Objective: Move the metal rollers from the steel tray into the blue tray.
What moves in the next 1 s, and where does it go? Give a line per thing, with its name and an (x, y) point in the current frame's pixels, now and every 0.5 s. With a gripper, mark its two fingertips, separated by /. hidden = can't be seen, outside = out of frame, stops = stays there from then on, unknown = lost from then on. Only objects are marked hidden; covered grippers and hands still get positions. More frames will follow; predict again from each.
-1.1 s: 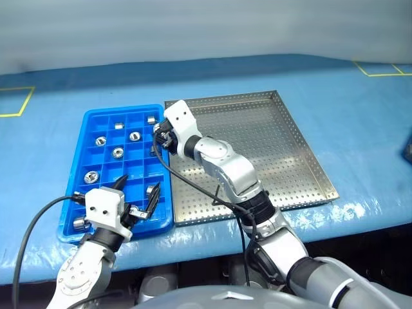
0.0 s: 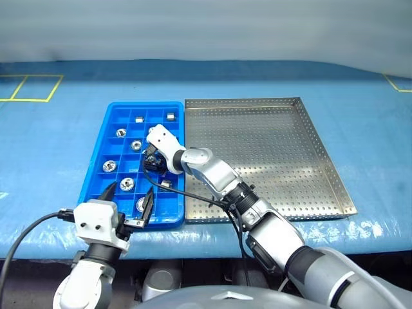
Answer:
metal roller: (152, 162) (143, 166) hidden
left gripper: (116, 182)/(153, 187) (109, 167)/(144, 173) (119, 145)/(151, 151)
right gripper: (144, 165)/(155, 156) (153, 152)/(174, 134) (182, 156)/(202, 138)

